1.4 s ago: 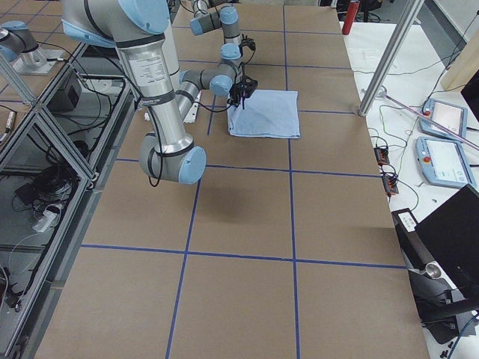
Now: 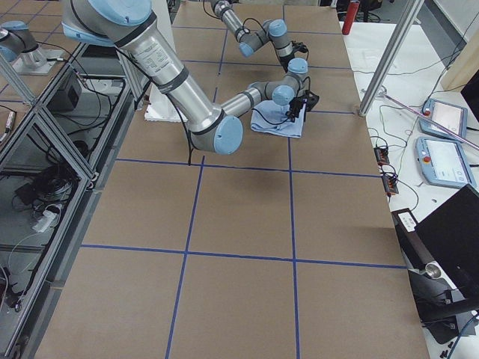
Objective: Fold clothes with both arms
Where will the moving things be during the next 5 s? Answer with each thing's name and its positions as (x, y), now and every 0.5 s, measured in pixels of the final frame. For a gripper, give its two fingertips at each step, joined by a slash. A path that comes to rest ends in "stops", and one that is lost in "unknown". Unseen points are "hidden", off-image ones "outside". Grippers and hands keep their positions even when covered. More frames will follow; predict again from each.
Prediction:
robot's left gripper: (300, 82)/(301, 83) (304, 74)/(312, 79) (296, 71)/(304, 76) (292, 70)/(299, 74) (292, 70)/(299, 75) (292, 71)/(299, 75) (291, 71)/(298, 76) (291, 71)/(298, 76) (290, 71)/(297, 76) (286, 64)/(290, 70) (283, 54)/(286, 61)
robot's right gripper: (301, 119)/(297, 125) (313, 117)/(305, 129) (303, 111)/(297, 123) (289, 110)/(286, 120) (290, 118)/(289, 126) (295, 126)/(294, 134) (304, 131)/(305, 140) (296, 113)/(297, 122) (289, 109)/(291, 119) (290, 113)/(293, 122) (292, 117)/(295, 125)

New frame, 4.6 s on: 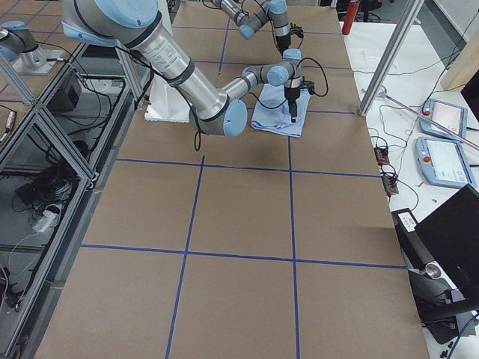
robot's left gripper: (285, 63)/(290, 69) (283, 54)/(286, 61) (282, 53)/(286, 60) (282, 52)/(285, 59) (285, 43)/(287, 51) (288, 35)/(290, 43) stops
robot's right gripper: (291, 114)/(293, 123) (293, 117)/(295, 126) (296, 120)/(299, 129) (302, 129)/(306, 138) (309, 133)/(315, 143) (303, 121)/(309, 133) (299, 113)/(304, 126) (297, 110)/(300, 121) (296, 116)/(298, 123) (296, 118)/(297, 123) (295, 121)/(295, 121)

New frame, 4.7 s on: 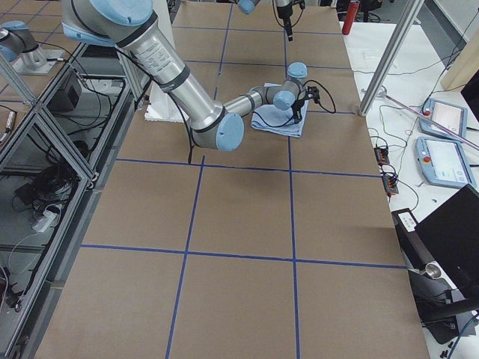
robot's left gripper: (288, 34)/(290, 42) (288, 34)/(290, 42) (288, 34)/(290, 42) (288, 34)/(290, 42) (286, 31)/(287, 39) (279, 10)/(277, 18) outside outside outside outside outside
robot's right gripper: (295, 119)/(296, 123) (295, 121)/(295, 121) (299, 123)/(299, 123) (302, 125)/(303, 128) (309, 128)/(314, 141) (300, 143)/(306, 160) (279, 169)/(287, 190) (258, 201)/(265, 225) (255, 217)/(259, 243) (261, 227)/(264, 254) (263, 226)/(265, 253)

